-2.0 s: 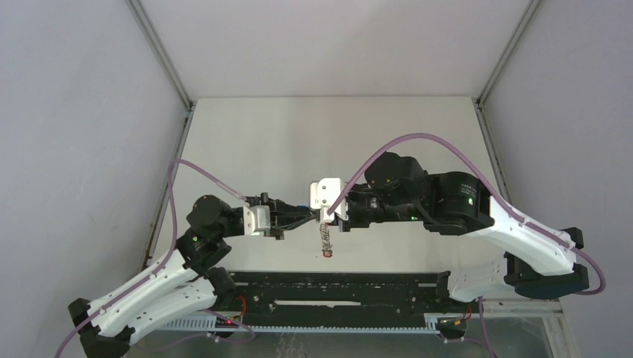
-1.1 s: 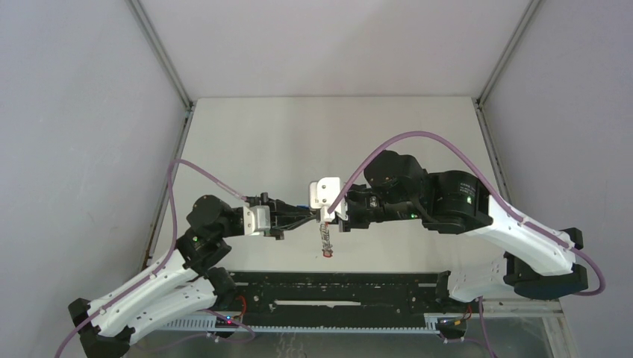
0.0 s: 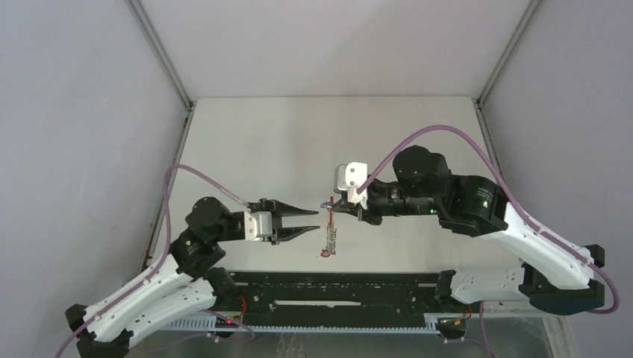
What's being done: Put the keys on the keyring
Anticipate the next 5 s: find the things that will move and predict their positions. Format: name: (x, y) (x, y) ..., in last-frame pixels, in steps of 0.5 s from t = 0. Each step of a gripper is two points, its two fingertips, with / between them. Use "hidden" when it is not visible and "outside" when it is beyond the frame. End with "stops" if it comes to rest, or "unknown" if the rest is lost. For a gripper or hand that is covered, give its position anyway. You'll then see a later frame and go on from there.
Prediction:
metal keyring holder with red grip: (331, 223) (328, 240) (327, 246) (327, 249) (329, 244) (328, 234) (330, 228) (327, 232) (324, 239) (328, 245) (333, 247)
blue-headed key: (325, 206) (320, 224) (318, 230) (318, 233) (318, 229) (319, 218) (319, 212) (316, 217) (314, 227) (314, 230) hidden
key with red tag: (325, 253) (331, 268) (331, 271) (332, 275) (334, 265) (333, 253) (341, 249) (336, 257) (328, 264) (331, 268) (344, 273)
robot's left gripper: (318, 214)/(319, 225) (309, 208)/(311, 222) (316, 221)/(314, 234) (318, 232)/(317, 237) (318, 231)/(318, 231) (320, 220)/(320, 220) (322, 211)/(322, 211) (320, 209)/(320, 233) (321, 212)/(321, 235) (323, 227)/(323, 235) (322, 231)/(322, 231)
robot's right gripper: (332, 207)/(332, 207) (329, 223)/(329, 223) (325, 230)/(325, 230) (324, 232)/(324, 232) (324, 225)/(324, 225) (324, 217)/(324, 217) (325, 208)/(325, 208) (323, 211)/(323, 211) (323, 224)/(323, 224) (319, 228)/(319, 228) (317, 228)/(317, 228)

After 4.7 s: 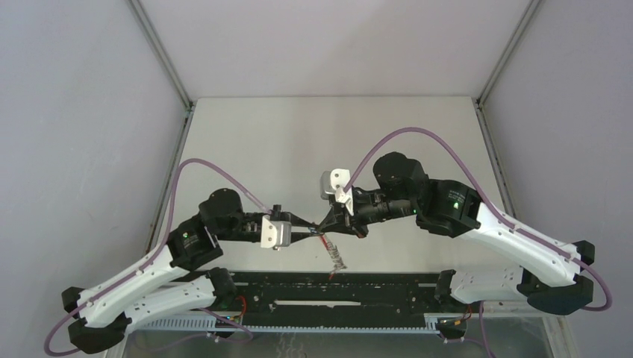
metal keyring holder with red grip: (329, 247) (336, 247) (340, 246) (339, 243) (337, 241) (338, 243) (330, 240) (311, 236) (319, 234) (320, 229) (318, 222)
key with red tag: (333, 272) (350, 274) (361, 273) (357, 263) (354, 252) (361, 273) (346, 264) (308, 259) (312, 252) (312, 247) (309, 245)
robot's left gripper: (323, 230)/(323, 233) (321, 230)/(321, 230) (319, 226)/(319, 226) (318, 224)/(318, 224) (318, 223)/(318, 223) (317, 224)/(317, 224) (317, 224)/(317, 225) (313, 218)/(313, 221) (312, 226)/(312, 233) (309, 196)/(317, 229) (299, 190)/(310, 218)
robot's right gripper: (319, 229)/(319, 229) (316, 228)/(316, 228) (317, 234)/(317, 211) (322, 228)/(323, 213) (320, 232)/(319, 218) (316, 225)/(316, 221) (315, 223)/(315, 223) (319, 219)/(319, 219) (320, 218)/(320, 218) (325, 214)/(325, 214) (325, 192)/(325, 192)

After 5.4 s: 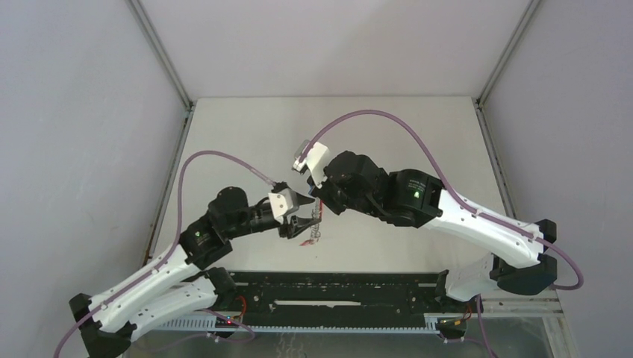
metal keyring holder with red grip: (316, 217) (316, 226) (313, 238) (311, 243) (316, 244) (319, 243) (309, 249) (312, 237) stops
blue-headed key: hidden (310, 210) (306, 223) (308, 227) (308, 227) hidden (310, 235) (308, 227) stops
key with red tag: (308, 242) (311, 246) (301, 269) (318, 269) (327, 265) (333, 264) (302, 278) (306, 260) (302, 260) (306, 262) (323, 261)
robot's left gripper: (315, 201)/(320, 218) (304, 211)/(306, 226) (311, 207)/(313, 229) (312, 223)/(312, 229) (310, 229)/(310, 230) (310, 227)/(310, 227) (309, 239)/(309, 239) (311, 225)/(311, 225) stops
robot's right gripper: (319, 190)/(319, 190) (317, 213)/(317, 213) (313, 222)/(313, 222) (312, 225)/(312, 225) (311, 227)/(311, 227) (311, 229)/(311, 227) (328, 223)/(330, 206) (327, 251)/(327, 234) (317, 240)/(318, 223) (316, 235)/(316, 226) (312, 230)/(312, 230)

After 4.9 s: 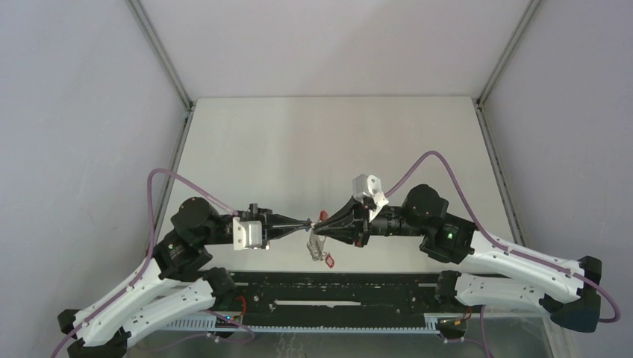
key with red tag: (328, 260) (307, 264) (316, 263) (321, 256) (318, 250) (316, 260) (310, 274) (312, 262) (314, 257) (306, 269) (315, 259)
robot's left gripper: (312, 223)/(312, 223) (311, 219)/(311, 219) (311, 218)/(312, 221) (312, 217)/(312, 236) (312, 222)/(312, 227) (314, 216)/(314, 230) (315, 223)/(315, 229) (313, 229)/(313, 229) stops
robot's right gripper: (314, 231)/(314, 230) (311, 225)/(311, 225) (314, 223)/(314, 223) (319, 227)/(319, 227) (322, 227)/(322, 227) (321, 226)/(321, 226) (319, 226)/(319, 226) (314, 228)/(314, 228) (319, 219)/(322, 198) (318, 228)/(318, 218) (314, 229)/(314, 222)

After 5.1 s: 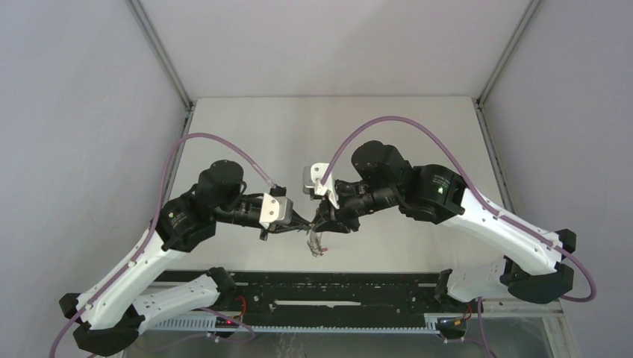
key with red tag: (322, 251) (316, 272) (306, 266) (321, 257) (315, 268) (311, 267) (315, 262) (315, 264) (316, 269) (316, 263) (322, 260)
robot's left gripper: (310, 227)/(310, 227) (311, 228)/(311, 228) (310, 227)/(310, 227) (310, 220)/(308, 234) (306, 216)/(305, 229) (302, 214)/(301, 224) (303, 216)/(302, 225) (306, 223)/(306, 224) stops

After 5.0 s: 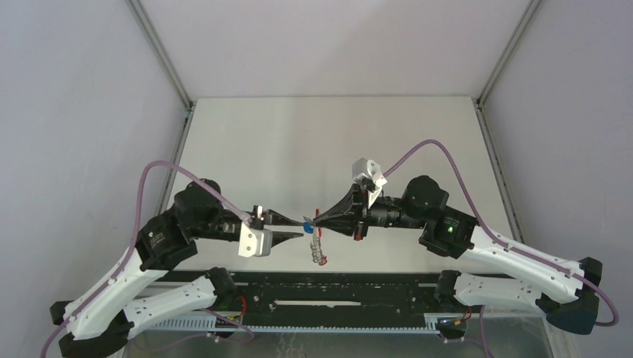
key with red tag: (322, 260) (315, 274) (320, 268) (318, 269) (312, 269) (312, 261) (316, 257) (316, 258) (305, 262) (311, 260) (318, 258)
robot's left gripper: (306, 226)/(305, 233) (307, 217)/(306, 238) (314, 226)/(312, 238) (312, 230)/(312, 230) (312, 235)/(312, 235) (307, 230)/(307, 230) (306, 225)/(306, 225) (306, 224)/(306, 224) (305, 222)/(305, 222) (306, 211)/(302, 233) (303, 207)/(302, 220)
robot's right gripper: (314, 220)/(314, 220) (313, 225)/(313, 225) (312, 226)/(312, 226) (312, 226)/(312, 226) (323, 229)/(327, 191) (318, 226)/(320, 205) (310, 231)/(312, 211) (309, 227)/(310, 216) (307, 221)/(307, 221) (315, 223)/(315, 223) (317, 218)/(317, 218)

